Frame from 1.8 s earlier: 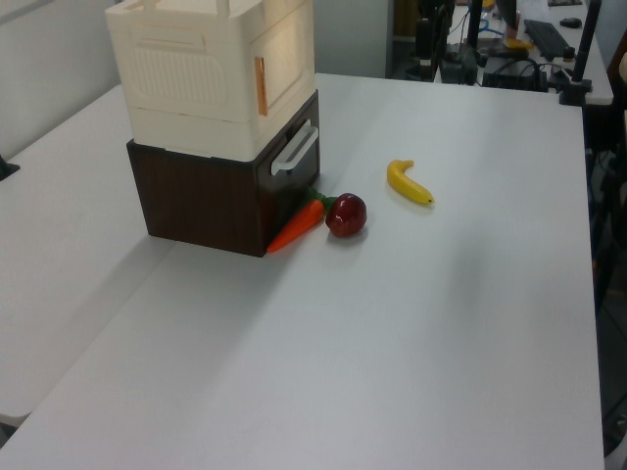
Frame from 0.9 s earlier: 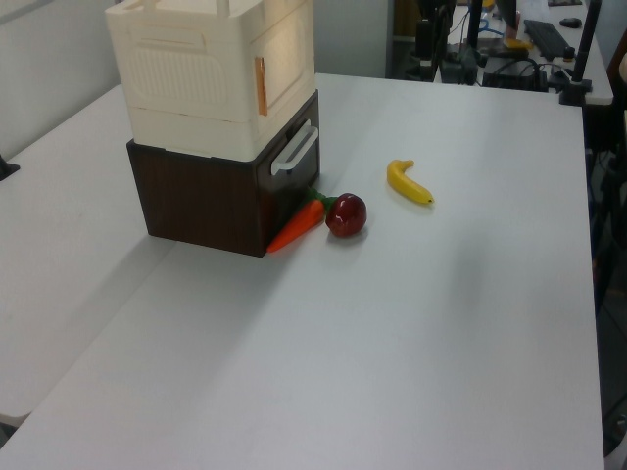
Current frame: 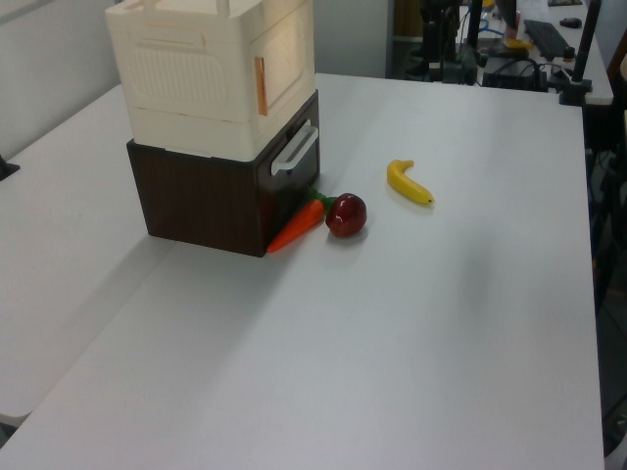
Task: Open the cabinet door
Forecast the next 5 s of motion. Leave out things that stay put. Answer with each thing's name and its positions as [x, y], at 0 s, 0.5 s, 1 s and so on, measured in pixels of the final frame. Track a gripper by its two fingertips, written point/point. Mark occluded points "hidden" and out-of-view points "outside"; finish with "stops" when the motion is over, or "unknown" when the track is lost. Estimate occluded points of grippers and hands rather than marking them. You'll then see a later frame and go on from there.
gripper: [450, 60]/[438, 81] [451, 59]/[438, 79] [434, 42]/[421, 61] [390, 11]/[375, 28] [349, 16]/[334, 33] [314, 48]/[299, 64] [284, 64]/[270, 80] [275, 68]/[262, 81] [271, 71]/[258, 85] [267, 73]/[258, 84] [265, 75]/[259, 81]

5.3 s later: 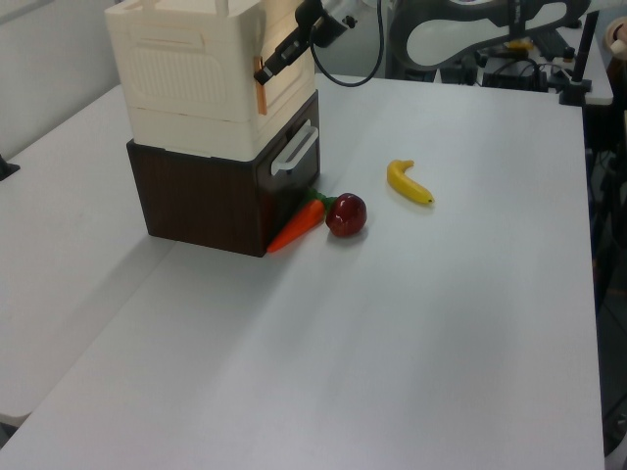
cream cabinet door with copper handle: [282, 62] [285, 62] [295, 64] [306, 65] [316, 64] [322, 63] [326, 63] [341, 58] [372, 44] stops
gripper: [263, 77]/[260, 80] [269, 77]/[266, 80] [294, 76]/[289, 80] [335, 68]/[316, 84] [355, 46]/[333, 60] [350, 8]/[328, 18] [318, 25]/[295, 33] [327, 45]/[305, 58] [371, 43]/[354, 60] [380, 43]/[363, 60] [399, 52]/[385, 71]

